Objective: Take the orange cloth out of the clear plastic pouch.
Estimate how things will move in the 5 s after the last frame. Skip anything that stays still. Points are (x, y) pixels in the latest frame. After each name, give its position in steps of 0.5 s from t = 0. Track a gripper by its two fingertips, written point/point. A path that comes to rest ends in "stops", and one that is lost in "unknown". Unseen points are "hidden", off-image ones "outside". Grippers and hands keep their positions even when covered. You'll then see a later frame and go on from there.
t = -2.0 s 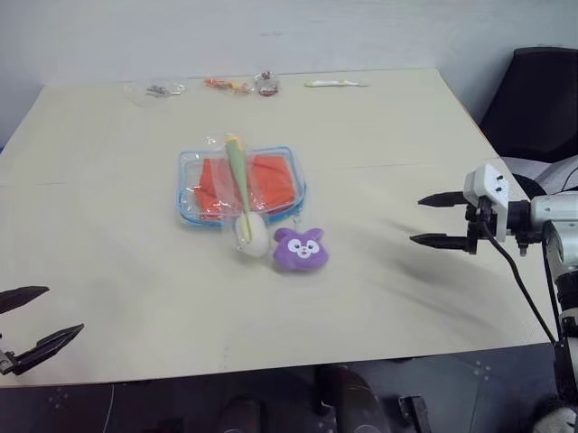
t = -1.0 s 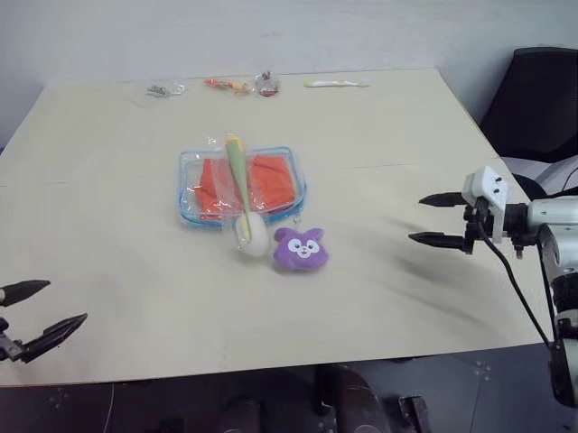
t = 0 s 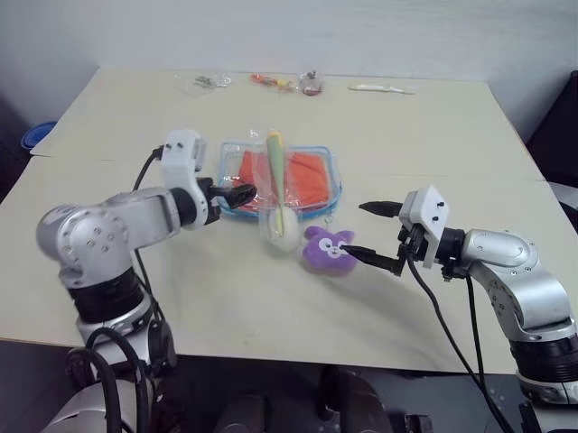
green sponge brush in plastic wrap: (279, 191) (268, 193) (270, 193) (117, 156) (37, 238) (27, 274) (21, 280) stops
clear plastic pouch with blue trim: (278, 181) (268, 184) (268, 183) (256, 184) stops
orange cloth: (282, 181) (271, 183) (272, 183) (259, 183) (266, 181) (261, 181) (258, 181) (259, 181) stops
purple plush charm: (330, 250) (320, 249) (321, 249) (311, 248) (317, 247) (313, 246) stops
left gripper: (254, 188)/(256, 192) (282, 191)/(284, 197) (278, 201)/(279, 208) (134, 183)/(142, 196) (53, 257)/(56, 274) (8, 234)/(5, 248) (128, 181)/(152, 222) (198, 182)/(201, 218) (198, 197)/(199, 208) (201, 217)/(201, 221) (206, 198)/(212, 228)
right gripper: (359, 206)/(340, 246) (359, 203)/(340, 243) (362, 202)/(341, 240) (333, 202)/(320, 247) (306, 216)/(309, 267) (314, 217)/(314, 265) (329, 213)/(322, 259) (334, 215)/(322, 260) (337, 210)/(322, 255) (340, 216)/(329, 261) (340, 215)/(330, 259)

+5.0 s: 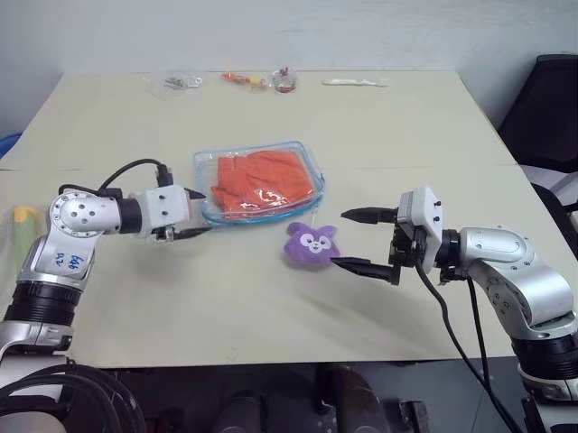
clear plastic pouch with blue trim: (260, 183) (260, 183) (258, 193) (250, 220) (256, 220) (256, 220) (252, 221) (247, 220) (243, 219) stops
orange cloth: (263, 183) (263, 183) (262, 192) (255, 218) (258, 218) (258, 218) (256, 219) (251, 219) stops
purple plush charm: (312, 244) (312, 244) (315, 251) (321, 272) (322, 274) (322, 274) (308, 282) (272, 286) (260, 286) stops
left gripper: (207, 197)/(212, 228) (223, 195)/(227, 227) (220, 214)/(221, 229) (207, 245)/(203, 253) (211, 242)/(209, 257) (202, 257)/(205, 292) (212, 260)/(216, 297) (210, 261)/(216, 298) (218, 267)/(222, 304) (231, 273)/(235, 311) (240, 277)/(242, 313)
right gripper: (340, 215)/(330, 259) (340, 213)/(329, 258) (342, 215)/(331, 260) (347, 230)/(342, 276) (346, 230)/(342, 278) (344, 253)/(338, 295) (334, 277)/(328, 292) (295, 284)/(289, 294) (286, 270)/(281, 286) (293, 246)/(291, 274) (296, 234)/(296, 256)

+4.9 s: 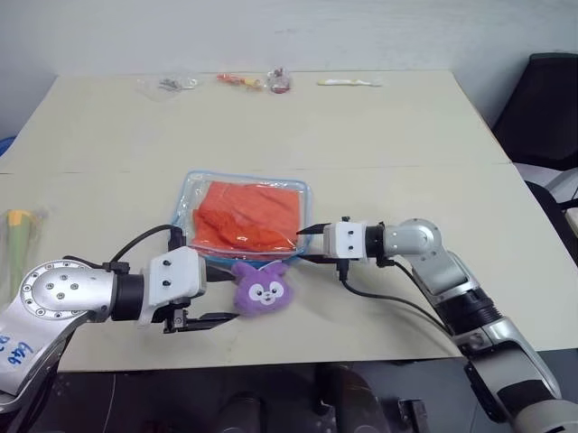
clear plastic pouch with blue trim: (242, 218) (242, 217) (242, 216) (244, 218) (249, 223) (255, 228) (257, 229) (257, 230) (257, 230) (258, 228) (266, 228)
orange cloth: (247, 218) (248, 217) (248, 216) (250, 217) (255, 222) (260, 227) (261, 228) (262, 228) (262, 228) (263, 226) (271, 226)
purple plush charm: (263, 288) (264, 287) (266, 286) (237, 283) (164, 275) (131, 271) (145, 277) (148, 280) (147, 281) (146, 280) (161, 279)
left gripper: (238, 276)/(240, 314) (248, 282)/(249, 307) (259, 288)/(258, 300) (232, 286)/(230, 293) (156, 277)/(156, 284) (120, 267)/(123, 280) (128, 242)/(140, 283) (165, 226)/(175, 273) (194, 225)/(201, 269) (206, 239)/(206, 252) (216, 228)/(215, 237)
right gripper: (296, 233)/(296, 256) (296, 238)/(296, 254) (295, 243)/(296, 251) (299, 244)/(300, 250) (312, 244)/(312, 249) (321, 244)/(322, 255) (329, 242)/(331, 282) (329, 240)/(328, 291) (327, 241)/(323, 291) (327, 241)/(323, 291) (323, 247)/(318, 278)

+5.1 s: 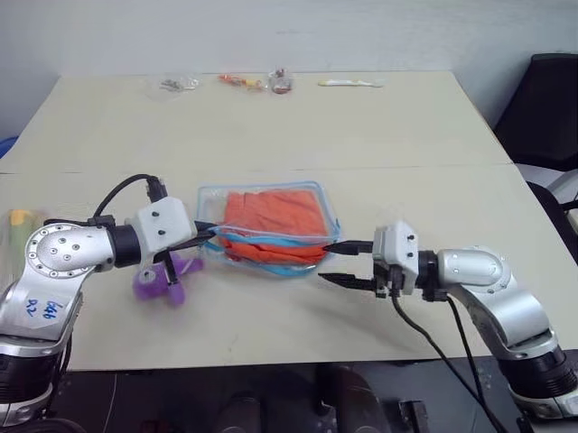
clear plastic pouch with blue trim: (268, 228) (288, 226) (293, 224) (295, 223) (296, 223) (308, 221) (325, 213) (328, 210) (305, 205) (281, 190) (279, 190)
orange cloth: (274, 226) (293, 224) (295, 222) (295, 221) (297, 221) (303, 242) (294, 291) (292, 299) (335, 256) (400, 183) (419, 212)
purple plush charm: (164, 279) (180, 275) (190, 272) (195, 270) (199, 270) (200, 270) (247, 239) (250, 235) (242, 233) (233, 237) (228, 236)
left gripper: (218, 225)/(217, 234) (242, 226)/(244, 233) (248, 222)/(249, 229) (253, 222)/(254, 230) (256, 220)/(258, 228) (260, 211)/(259, 216) (279, 176)/(281, 184) (285, 194)/(286, 201) (255, 203)/(260, 216) (229, 224)/(238, 253) (201, 242)/(207, 276)
right gripper: (322, 248)/(317, 274) (300, 241)/(297, 262) (312, 236)/(305, 258) (297, 232)/(294, 256) (293, 226)/(292, 254) (311, 248)/(309, 261) (309, 295)/(316, 306) (303, 293)/(312, 302) (357, 230)/(362, 244) (448, 168)/(442, 191) (485, 219)/(471, 250)

